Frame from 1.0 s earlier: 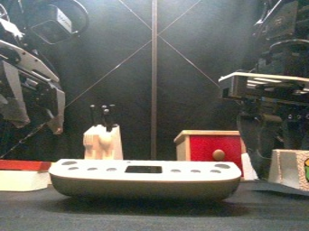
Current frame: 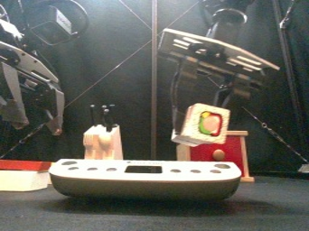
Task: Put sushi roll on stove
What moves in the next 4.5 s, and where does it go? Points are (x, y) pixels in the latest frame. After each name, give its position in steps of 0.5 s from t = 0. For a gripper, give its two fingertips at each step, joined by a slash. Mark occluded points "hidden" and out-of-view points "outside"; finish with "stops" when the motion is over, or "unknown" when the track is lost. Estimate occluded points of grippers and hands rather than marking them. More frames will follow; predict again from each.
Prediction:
toy sushi roll: (205, 124) (190, 130) (175, 136) (180, 141) (190, 146) (192, 145) (203, 146) (209, 147) stops
white portable stove: (145, 179) (145, 179) (145, 179) (147, 179) (149, 179) (152, 180) (168, 180) (176, 180) (171, 179) (167, 179)
left gripper: (20, 128)/(56, 135) (19, 130)/(56, 136) (18, 132)/(55, 137) (18, 133)/(55, 139) (18, 135)/(54, 140) (14, 127)/(48, 135) (6, 116)/(39, 130) (1, 111)/(33, 128) (0, 112)/(32, 129) (0, 113)/(31, 130)
right gripper: (177, 140)/(212, 140) (164, 143)/(199, 145) (151, 146)/(186, 150) (154, 153)/(192, 156) (161, 161)/(203, 161) (161, 161)/(200, 161) (169, 163)/(206, 162) (175, 163)/(211, 163) stops

